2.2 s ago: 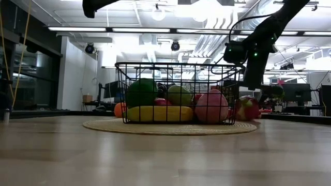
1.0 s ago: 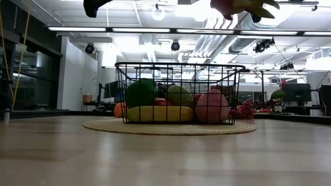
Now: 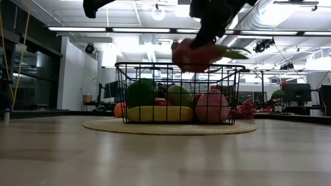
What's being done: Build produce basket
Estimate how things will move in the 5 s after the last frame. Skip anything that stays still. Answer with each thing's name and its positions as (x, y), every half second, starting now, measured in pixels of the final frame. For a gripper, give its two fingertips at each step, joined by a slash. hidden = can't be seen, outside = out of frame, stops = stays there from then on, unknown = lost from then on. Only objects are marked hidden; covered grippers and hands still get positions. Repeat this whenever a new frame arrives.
pink dragon fruit: (200, 55) (195, 67) (194, 64) (195, 66) (189, 56) (180, 45) (183, 60) (185, 75) (186, 81) stops
robot's left gripper: outside outside outside outside outside outside outside outside outside (118, 21)/(126, 3) (120, 73)/(132, 68)
robot's right gripper: (193, 48)/(191, 55) (191, 61)/(185, 66) (190, 59)/(184, 62) (186, 58)/(182, 62) (187, 45)/(181, 52) (178, 36)/(174, 49) (175, 41)/(174, 53) (197, 12)/(198, 31) outside/(215, 12) outside/(215, 13) outside/(215, 17)

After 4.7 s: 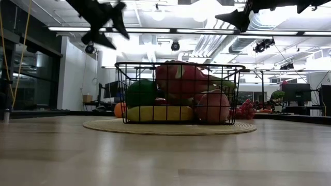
small orange: (122, 110) (122, 110) (122, 110) (123, 110) (123, 110) (129, 54) hidden hidden hidden (145, 3) (149, 58)
robot's left gripper: (117, 43)/(129, 33) (119, 87)/(132, 84) (121, 99)/(136, 97) (120, 110)/(134, 110) (119, 112)/(134, 112) (131, 88)/(142, 84) outside outside outside outside (156, 56)/(165, 47)
robot's right gripper: outside/(215, 16) outside/(215, 18) outside/(215, 21) outside/(217, 26) outside/(217, 26) (217, 0)/(217, 26) outside/(216, 25) outside/(214, 7) outside/(213, 4) outside/(213, 5) outside/(213, 7)

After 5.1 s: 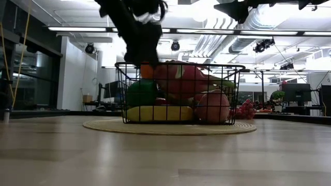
small orange: (151, 71) (146, 78) (150, 78) stops
bunch of red grapes: (243, 111) (243, 111) (243, 111) (243, 111) (243, 111) (243, 111) (243, 111) (243, 111) (243, 111) (242, 110) (237, 80)
robot's left gripper: (154, 69)/(162, 63) (151, 84)/(156, 81) (151, 81)/(156, 77) (159, 31)/(164, 18) outside outside outside outside outside (127, 4)/outside (127, 5)/outside
robot's right gripper: outside/(213, 7) outside/(214, 9) outside/(214, 9) outside/(214, 10) outside/(214, 12) outside/(214, 13) (222, 36)/(238, 49) (235, 90)/(254, 98) (238, 109)/(257, 116) (242, 110)/(251, 113) (235, 84)/(240, 86)

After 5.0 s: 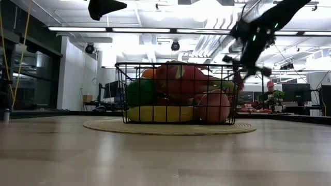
bunch of red grapes: (237, 80) (216, 14) (207, 5) (205, 21) (210, 53) (214, 86) (215, 92) stops
robot's left gripper: (127, 5)/outside outside outside outside outside outside outside outside outside outside outside
robot's right gripper: (235, 84)/(240, 86) (219, 10)/(220, 15) outside (202, 14)/(203, 19) (206, 69)/(207, 70) (206, 72)/(209, 75) (208, 35)/(213, 45) outside stops

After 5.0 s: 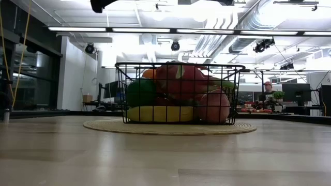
robot's left gripper: outside outside outside outside outside (81, 15)/(81, 15) (80, 31)/(80, 31) (80, 40)/(80, 40) stops
robot's right gripper: outside outside outside/(203, 2) outside/(204, 3) outside/(204, 4) outside/(204, 4) outside/(204, 4) outside/(204, 4) outside/(204, 4) outside/(204, 4) outside

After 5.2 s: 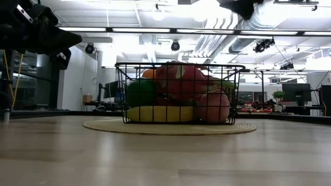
robot's right gripper: outside/(218, 3) (248, 7)/(239, 26) (263, 20)/(252, 37) (274, 34)/(256, 47) (266, 40)/(253, 51) (266, 40)/(252, 52) (265, 39)/(252, 56) (265, 39)/(252, 56) (263, 48)/(254, 59) (257, 55)/(256, 56) (257, 49)/(257, 49)

